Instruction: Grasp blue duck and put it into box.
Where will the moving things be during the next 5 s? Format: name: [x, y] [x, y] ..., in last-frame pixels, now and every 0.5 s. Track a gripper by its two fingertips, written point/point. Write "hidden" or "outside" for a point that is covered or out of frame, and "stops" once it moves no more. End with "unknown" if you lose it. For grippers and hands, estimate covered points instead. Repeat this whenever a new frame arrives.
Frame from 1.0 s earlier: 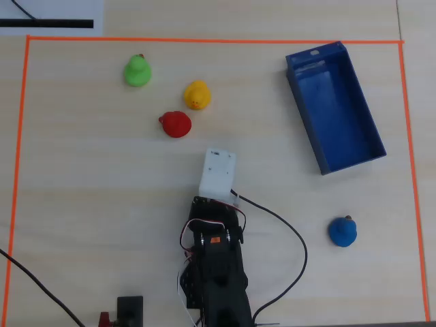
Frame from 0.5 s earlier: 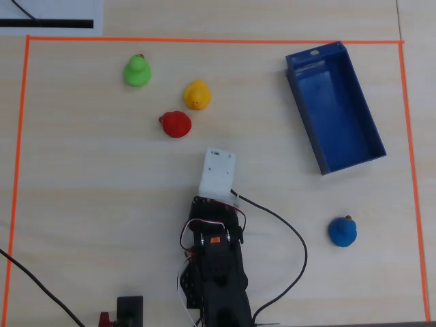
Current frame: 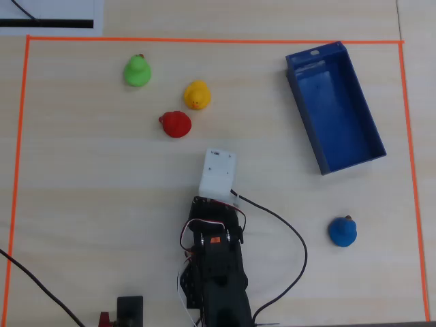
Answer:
gripper: [208, 201]/[208, 201] [208, 201]/[208, 201] [208, 201]/[208, 201] [208, 201]/[208, 201] [315, 155]/[289, 139] [408, 218]/[378, 191] [390, 231]/[363, 207] [370, 236]/[345, 215] [362, 238]/[360, 236] [375, 163]/[374, 161] [351, 96]/[350, 95]

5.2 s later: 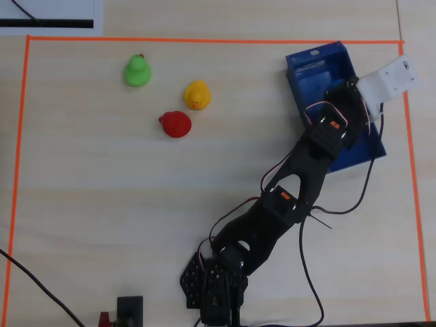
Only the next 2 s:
gripper: [362, 87]/[361, 84] [368, 100]/[361, 81] [232, 140]/[232, 140] [204, 202]/[204, 202] [207, 201]/[207, 201]

